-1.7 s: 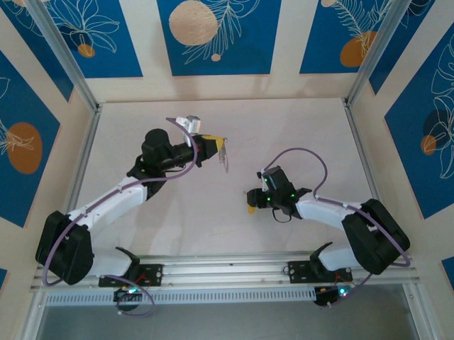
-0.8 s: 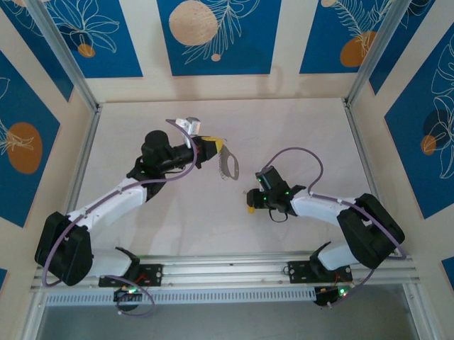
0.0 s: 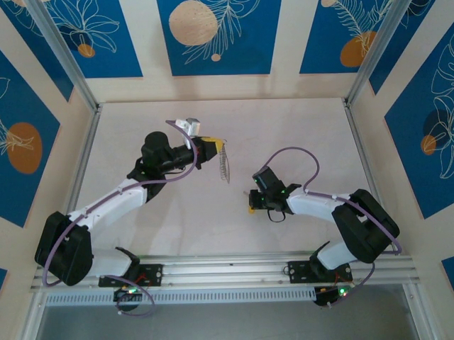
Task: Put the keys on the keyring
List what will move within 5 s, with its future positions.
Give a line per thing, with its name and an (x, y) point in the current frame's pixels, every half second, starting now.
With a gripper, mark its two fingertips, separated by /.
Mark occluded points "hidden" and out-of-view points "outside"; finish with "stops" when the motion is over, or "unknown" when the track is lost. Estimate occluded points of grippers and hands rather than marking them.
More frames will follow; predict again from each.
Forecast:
metal keyring with oval plate: (225, 162) (225, 160) (226, 160) (225, 160) (225, 158) (229, 163) (234, 170) (238, 175) (242, 179) stops
small key: (248, 195) (248, 195) (248, 195) (248, 195) (267, 174) (265, 170) (260, 167) (253, 166) (246, 166) stops
robot's left gripper: (222, 142)/(222, 142) (222, 143)/(222, 143) (222, 143)/(222, 143) (221, 142)/(222, 142) (222, 142)/(222, 142) (225, 145)/(225, 145) (237, 158)/(237, 158) stops
robot's right gripper: (253, 199)/(256, 199) (252, 197)/(255, 197) (251, 198)/(254, 198) (253, 196)/(253, 196) (266, 171)/(266, 171) (270, 161)/(271, 160) (259, 155)/(260, 155) (250, 155)/(251, 155) (247, 157)/(248, 157) (244, 156)/(244, 156) (245, 154)/(245, 154)

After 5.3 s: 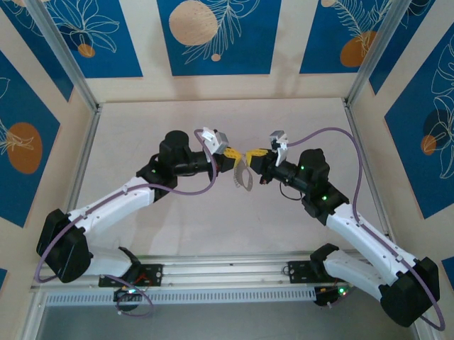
metal keyring with oval plate: (243, 174) (242, 171) (240, 168) (244, 165) (247, 163) (248, 161) (248, 161) (246, 161) (243, 162) (248, 163) (247, 162)
small key: (246, 161) (246, 160) (246, 159) (251, 155) (253, 152) (254, 151) (255, 151) (253, 153) stops
robot's left gripper: (241, 157)/(241, 157) (242, 156)/(242, 156) (242, 150)/(242, 150) (242, 144)/(242, 144) (246, 143)/(246, 143) stops
robot's right gripper: (248, 153)/(248, 152) (249, 155)/(249, 155) (247, 159)/(251, 155) (260, 156)/(266, 152) (259, 152)/(264, 147) (252, 152)/(257, 148) (252, 155)/(252, 155) (250, 159)/(250, 158) (245, 163)/(248, 160) (261, 157)/(266, 151) (255, 146)/(259, 142)

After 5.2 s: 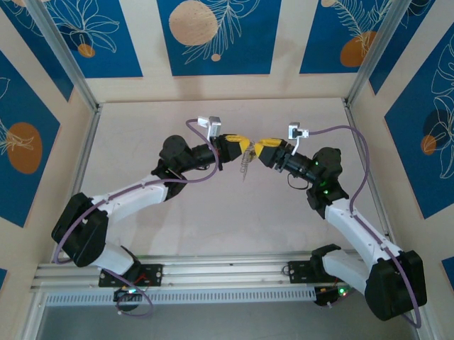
metal keyring with oval plate: (246, 161) (248, 163) (248, 163) (248, 162) (250, 159) (258, 149) (249, 148) (244, 145) stops
small key: (253, 154) (253, 154) (252, 154) (251, 154) (253, 151) (260, 141) (253, 140) (248, 137) stops
robot's left gripper: (249, 141)/(249, 141) (249, 142)/(249, 142) (249, 142)/(249, 142) (249, 140)/(249, 141) (246, 136)/(249, 141) (233, 117)/(240, 126) (229, 115)/(235, 121) (238, 120)/(241, 124) (240, 122)/(242, 126) stops
robot's right gripper: (255, 145)/(260, 141) (260, 143)/(265, 138) (252, 146)/(255, 142) (252, 141)/(253, 141) (253, 141)/(253, 141) (260, 130)/(260, 130) (252, 127)/(252, 127) (248, 124)/(248, 124) (246, 124)/(246, 124) stops

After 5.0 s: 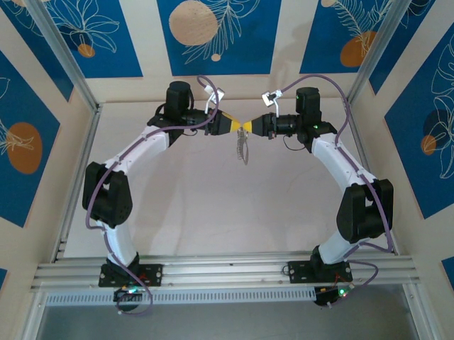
metal keyring with oval plate: (243, 145) (242, 146) (241, 146) (241, 146) (240, 146) (240, 144) (239, 140) (237, 140) (236, 140) stops
small key: (245, 138) (245, 138) (245, 138) (244, 138) (244, 139) (244, 134) (244, 127) stops
robot's right gripper: (243, 126)/(244, 126) (243, 126)/(243, 126) (243, 126)/(243, 126) (242, 126)/(243, 126) (242, 127)/(242, 127) (251, 123)/(253, 121) (249, 131)/(254, 127) (245, 130)/(250, 125) (242, 128)/(247, 122) (237, 129)/(243, 123) (238, 129)/(241, 126)

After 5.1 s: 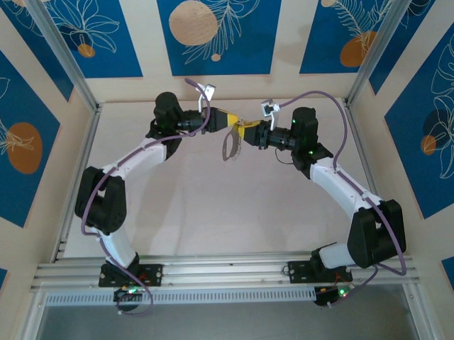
metal keyring with oval plate: (232, 142) (230, 137) (229, 133) (232, 133) (236, 133) (239, 130) (238, 128) (235, 127) stops
small key: (243, 124) (241, 125) (238, 126) (238, 124) (240, 122) (242, 120) (242, 117) (241, 118) (239, 118) stops
robot's left gripper: (238, 119)/(238, 119) (238, 117)/(238, 117) (238, 116)/(238, 116) (238, 116)/(238, 116) (237, 112)/(237, 112) (236, 109)/(236, 109) (237, 107)/(237, 107) (237, 106)/(237, 106) stops
robot's right gripper: (238, 129)/(241, 127) (237, 132)/(238, 132) (230, 138)/(230, 137) (227, 138)/(228, 136) (243, 148)/(248, 143) (254, 120)/(259, 117) (249, 106)/(252, 105) (243, 105)/(244, 104) (239, 105)/(240, 105) stops

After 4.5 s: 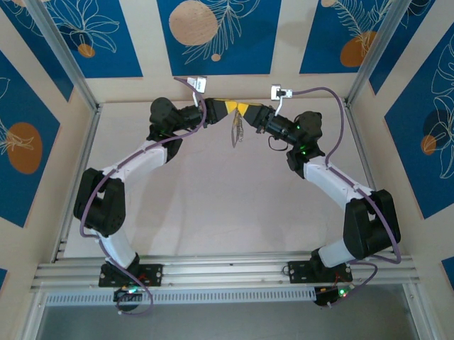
metal keyring with oval plate: (237, 127) (234, 126) (236, 125) (247, 119) (244, 119) (235, 126) (234, 127) (233, 128) (233, 128) (233, 128) (239, 127)
small key: (239, 118) (237, 116) (241, 115) (250, 109) (246, 111) (239, 114) (238, 116) (236, 117) (237, 117) (238, 117) (243, 116)
robot's left gripper: (237, 104)/(237, 104) (235, 104)/(235, 104) (231, 100)/(231, 102) (226, 92)/(227, 94) (227, 95)/(229, 98) (229, 103)/(230, 105) (229, 105)/(230, 106) (230, 106)/(231, 107) (232, 109)/(232, 109) (233, 110)/(233, 110) (241, 112)/(241, 112)
robot's right gripper: (238, 105)/(238, 105) (236, 104)/(237, 104) (243, 102)/(243, 102) (249, 97)/(249, 97) (244, 101)/(244, 101) (236, 105)/(236, 105) (234, 108)/(234, 108) (233, 109)/(233, 109) (233, 109)/(233, 109) (233, 108)/(233, 108) (245, 105)/(245, 106)

